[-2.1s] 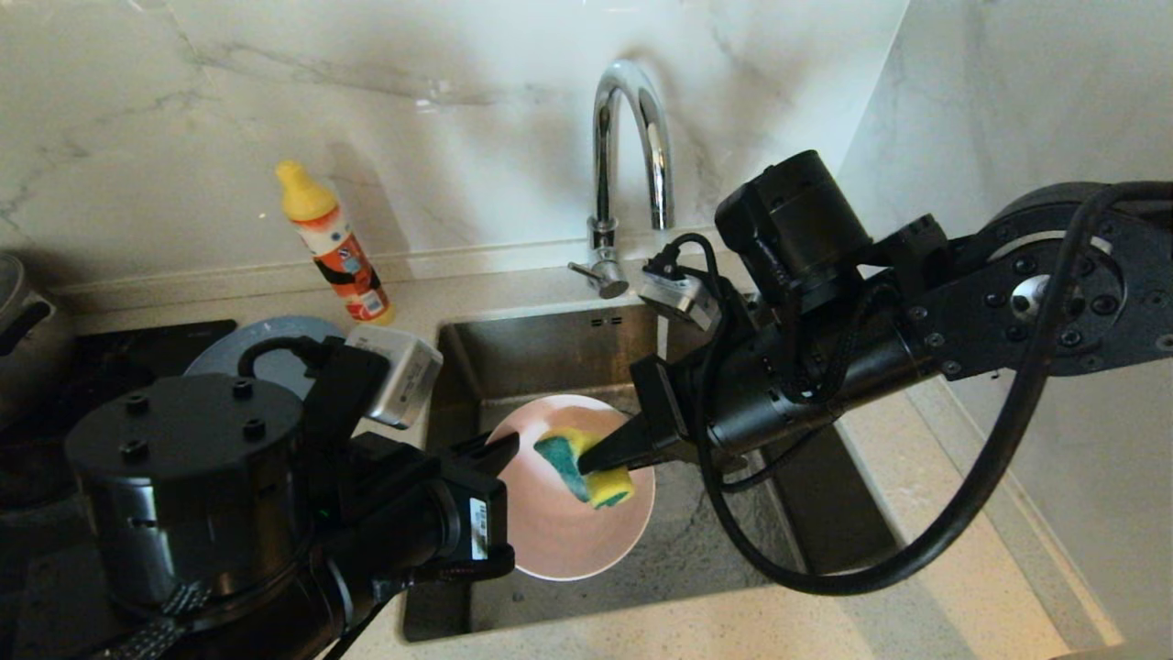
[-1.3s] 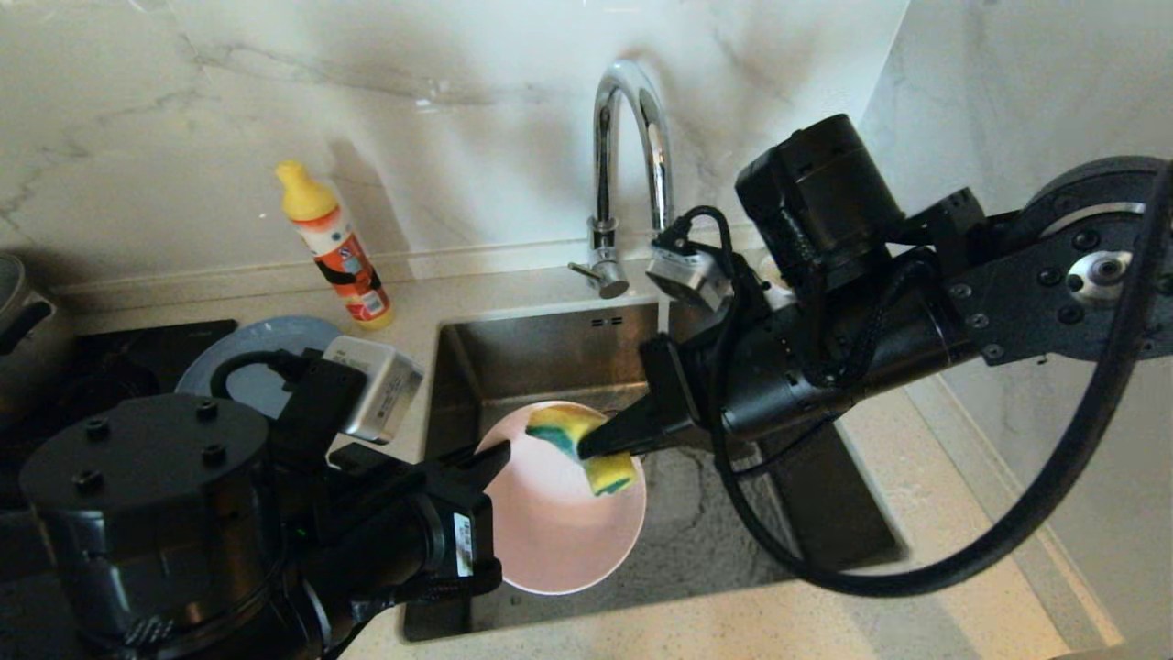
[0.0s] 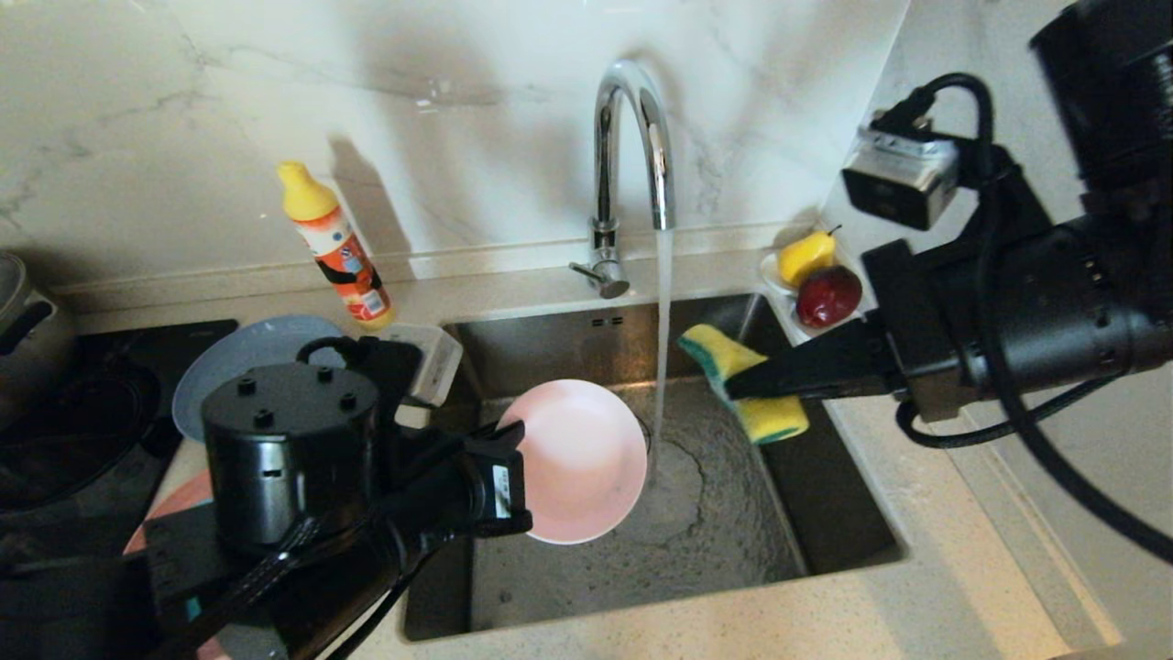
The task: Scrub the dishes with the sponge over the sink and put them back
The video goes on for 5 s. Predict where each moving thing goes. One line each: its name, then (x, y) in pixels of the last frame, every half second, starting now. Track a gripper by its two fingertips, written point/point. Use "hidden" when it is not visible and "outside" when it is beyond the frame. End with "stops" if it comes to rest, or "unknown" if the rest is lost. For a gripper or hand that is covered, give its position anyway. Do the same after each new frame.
pink bowl: (570, 462) (594, 412) (621, 387) (627, 386) (624, 392) (622, 397) (530, 387) (494, 356) (493, 360) (495, 366) (478, 345)
yellow and green sponge: (744, 383) (904, 369) (987, 420) (1018, 441) (1031, 449) (1044, 458) (1039, 486) (1008, 486) (981, 488) (955, 489) (951, 485)
robot's left gripper: (512, 426)/(514, 427) (542, 394)/(543, 394) (575, 378)/(576, 378) (600, 372)/(601, 372) (604, 381)/(605, 381) (579, 387)/(580, 387) (478, 374)/(479, 374) (439, 342)/(440, 342) (443, 334)/(444, 334) (442, 352)/(443, 352) (422, 330)/(424, 330)
robot's right gripper: (738, 386)/(739, 387) (897, 365)/(898, 366) (990, 427)/(990, 428) (1018, 443)/(1018, 444) (1029, 447)/(1029, 448) (1038, 457)/(1038, 458) (1033, 488)/(1033, 489) (1001, 488)/(1001, 489) (960, 486)/(960, 487) (948, 491)/(949, 492) (947, 487)/(947, 488)

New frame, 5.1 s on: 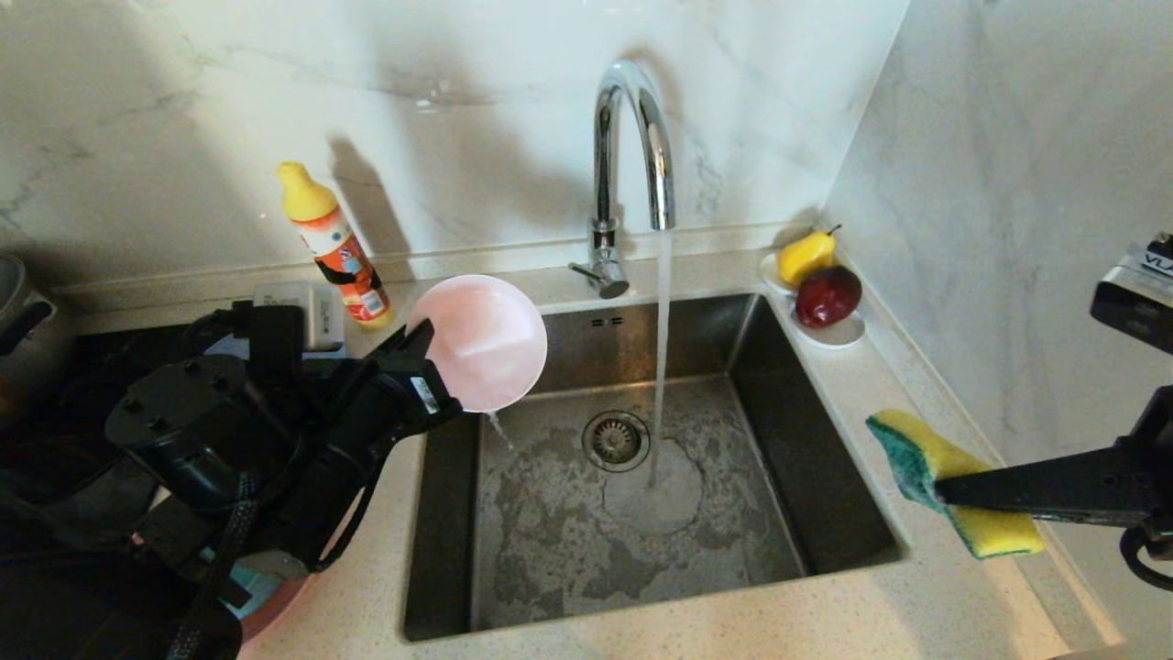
pink bowl: (476, 343) (456, 291) (449, 263) (443, 237) (445, 241) (473, 328) (381, 307) (281, 278) (187, 274) (111, 296) (87, 337)
yellow and green sponge: (951, 484) (950, 491) (943, 488) (936, 485) (933, 483) (940, 486) (938, 485) (936, 484) (926, 487) (912, 492) (907, 495)
robot's left gripper: (420, 327)/(422, 327) (395, 276)/(397, 276) (396, 245)/(397, 245) (386, 213)/(388, 213) (371, 188)/(373, 188) (420, 307)/(421, 307) (384, 337)/(385, 337) (241, 318)/(242, 317) (128, 297)/(129, 296) (53, 336)/(53, 335) (26, 380)/(26, 379)
robot's right gripper: (947, 487)/(947, 488) (945, 495)/(945, 495) (940, 494)/(940, 495) (928, 483)/(928, 484) (926, 486)/(927, 486) (936, 488)/(936, 489) (946, 485)/(947, 486) (937, 490)/(938, 491) (920, 493)/(921, 494) (908, 495)/(908, 496) (904, 498)/(905, 499)

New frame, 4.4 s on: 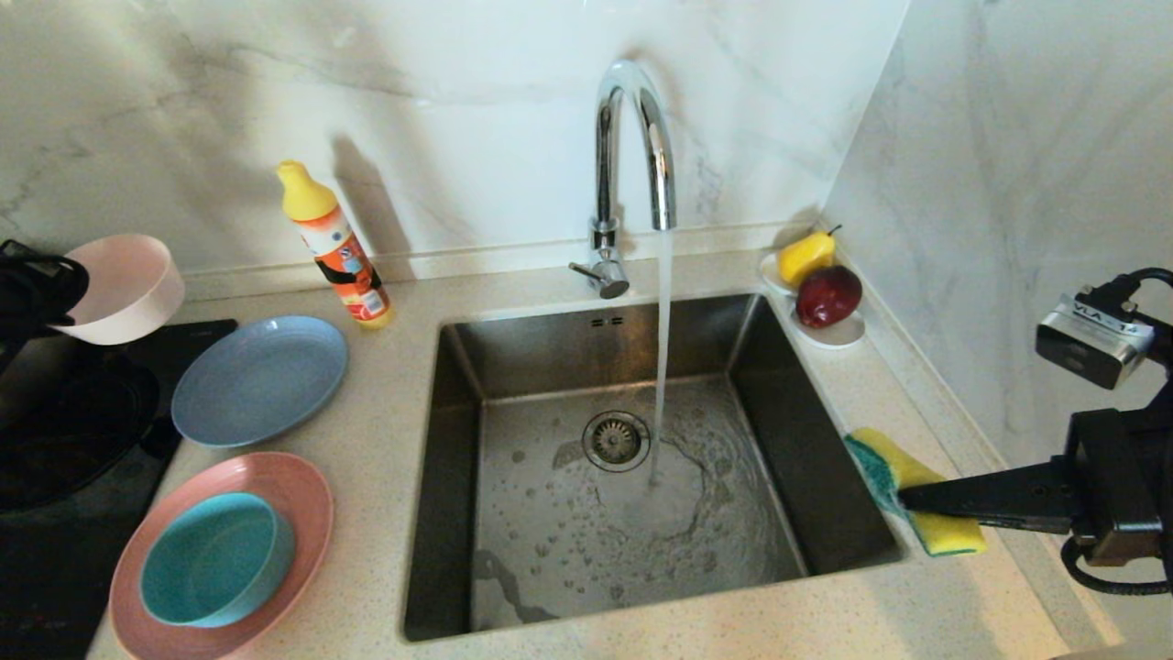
pink bowl: (115, 288) (92, 329) (75, 367) (92, 384) (96, 391) stops
robot's left gripper: (63, 328)/(64, 327) (30, 373)/(31, 372) (24, 409)/(25, 408) (44, 426)/(45, 425) (45, 435)/(55, 421) (34, 430)/(73, 373) (83, 372)/(89, 364) (117, 458)/(118, 457) (81, 535)/(137, 511) (94, 580)/(189, 535) (122, 602)/(227, 548)

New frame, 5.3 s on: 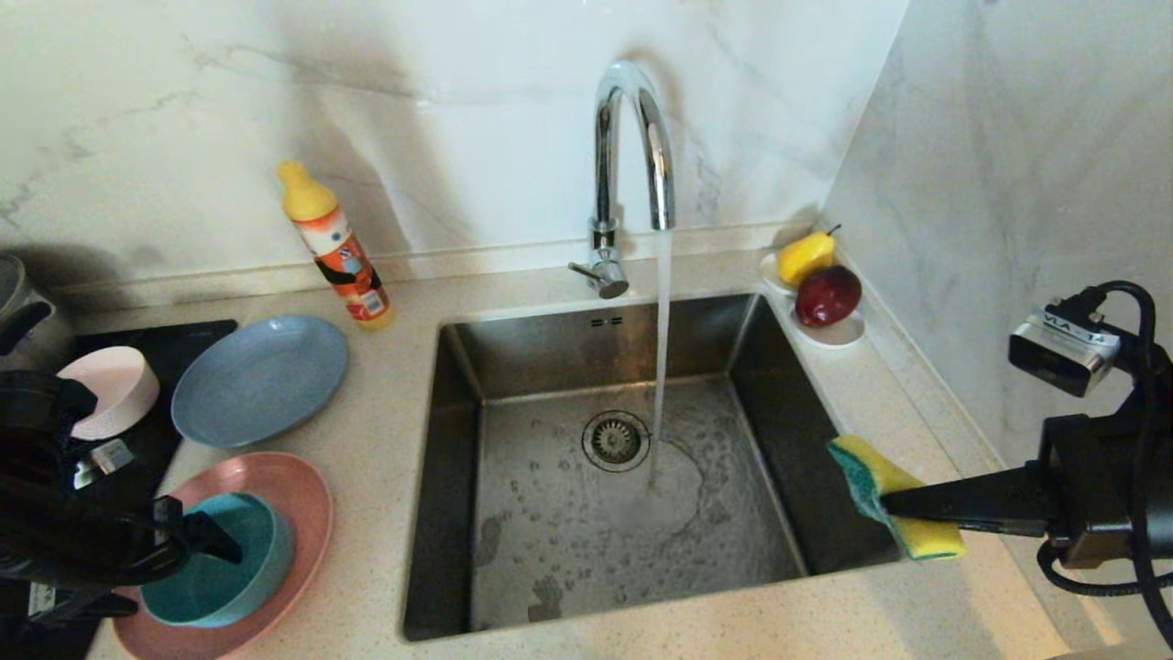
yellow and green sponge: (894, 497) (895, 499) (896, 497) (894, 496) (892, 496) (896, 498) (918, 494) (966, 501) (992, 503) (1008, 507) (1008, 509)
teal bowl: (216, 559) (211, 559) (194, 563) (202, 522) (176, 485) (139, 402) (287, 334) (513, 352) (587, 372) (641, 387) (650, 387)
robot's left gripper: (130, 611)/(236, 555) (139, 616)/(244, 557) (151, 590)/(208, 561) (161, 561)/(164, 560) (133, 527)/(136, 526) (91, 440)/(94, 438) (256, 367)/(259, 366) (473, 378)/(475, 377) (570, 399)/(572, 399) (596, 406)/(597, 405) (607, 407)/(608, 406)
robot's right gripper: (892, 501)/(892, 502) (892, 503)/(893, 504) (893, 502)/(893, 502) (891, 502)/(891, 503) (888, 499)/(889, 500) (891, 502)/(892, 503) (915, 498)/(915, 499) (960, 504)/(960, 505) (997, 511)/(997, 511) stops

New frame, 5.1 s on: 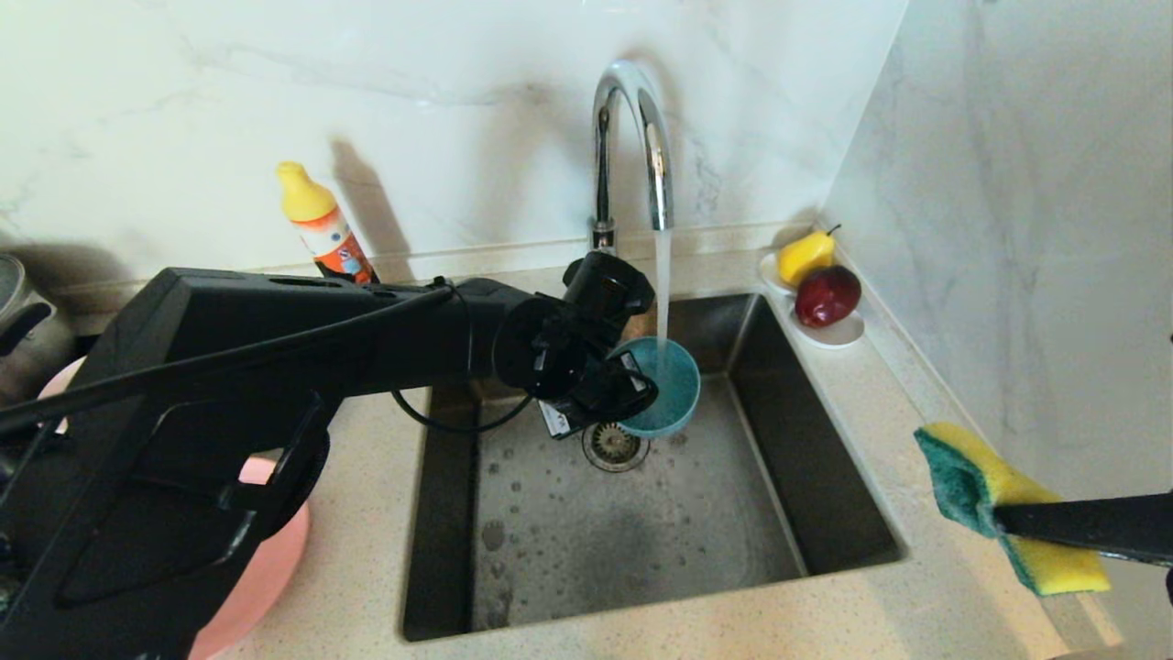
yellow and green sponge: (1008, 510) (1005, 511) (989, 520) (966, 517) (944, 523) (932, 521) (931, 521) (944, 525) (915, 546) (843, 580) (745, 591)
teal bowl: (651, 387) (635, 387) (560, 354) (531, 304) (519, 247) (496, 201) (484, 186) (500, 255) (529, 340) (560, 399) (584, 439)
robot's left gripper: (607, 408)/(609, 407) (593, 407)/(595, 407) (509, 371)/(511, 370) (487, 308)/(489, 307) (477, 251)/(479, 250) (457, 205)/(460, 204) (443, 188)/(445, 187) (465, 239)/(467, 238) (490, 393)/(492, 393) (523, 436)/(525, 436) (530, 422)/(533, 422)
robot's right gripper: (1002, 513)/(1002, 514) (999, 515)/(999, 516) (983, 522)/(983, 522) (961, 520)/(961, 521) (940, 526)/(940, 527) (927, 524)/(927, 524) (925, 525)/(925, 525) (938, 521)/(938, 522) (940, 567)/(940, 567) (863, 593)/(863, 593) (734, 602)/(735, 602)

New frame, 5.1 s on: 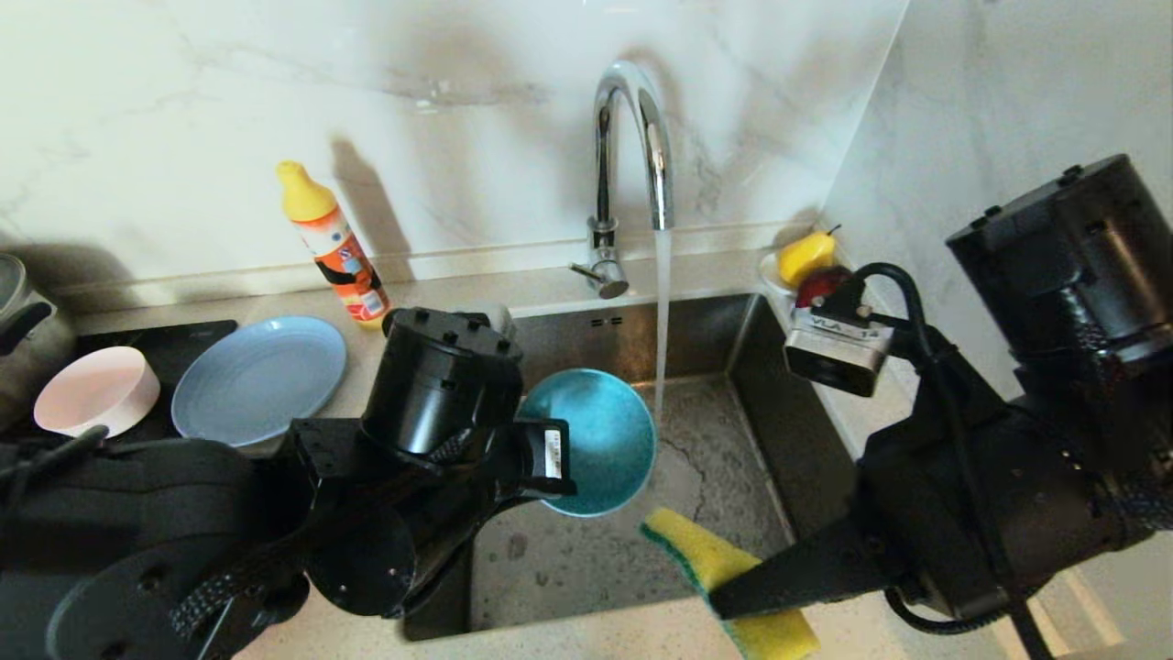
yellow and green sponge: (729, 590) (658, 565) (624, 533) (611, 500) (612, 475) (614, 462) (616, 450) (619, 441) (636, 456) (622, 505) (594, 526)
teal bowl: (586, 442) (588, 450) (581, 450) (581, 456) (589, 468) (591, 470) (593, 472) (594, 473) (592, 471) (594, 458) (594, 455)
robot's right gripper: (720, 596)/(721, 596) (648, 564)/(649, 564) (618, 531)/(620, 531) (607, 499)/(608, 499) (609, 470)/(611, 471) (596, 464)/(598, 465) (600, 462)/(602, 462) (614, 436)/(616, 436) (637, 457)/(638, 457) (618, 512)/(620, 512) (582, 536)/(583, 536)

